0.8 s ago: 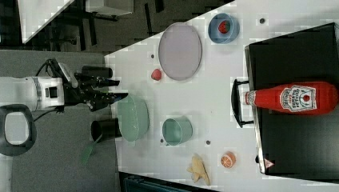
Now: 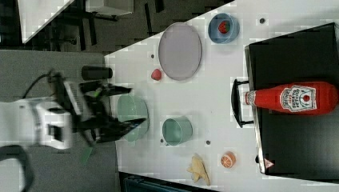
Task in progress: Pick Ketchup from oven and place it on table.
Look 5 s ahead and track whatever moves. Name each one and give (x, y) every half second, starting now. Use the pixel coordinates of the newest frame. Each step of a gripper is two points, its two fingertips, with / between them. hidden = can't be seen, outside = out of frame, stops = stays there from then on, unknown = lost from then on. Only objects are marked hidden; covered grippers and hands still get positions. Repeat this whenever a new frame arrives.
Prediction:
red ketchup bottle: (298, 98) (297, 98) (297, 98) (292, 96) (249, 83) (207, 70) (166, 59) (151, 80) (164, 91) (184, 100) (204, 108)
black robot gripper: (132, 90)/(146, 119) (182, 88)/(195, 121) (232, 86)/(243, 122) (271, 84)/(282, 122) (230, 74)/(244, 108) (190, 64)/(207, 94) (152, 57)/(171, 82) (143, 80)/(156, 96) (154, 85)/(166, 100) (170, 86)/(182, 101) (186, 87)/(198, 102)

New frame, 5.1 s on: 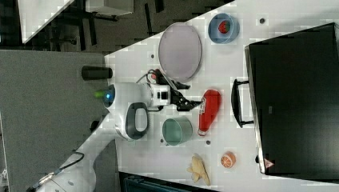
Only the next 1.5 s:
black robot gripper: (190, 87)/(202, 102) (162, 78)/(174, 96) (123, 71)/(138, 92) (89, 66)/(108, 90)

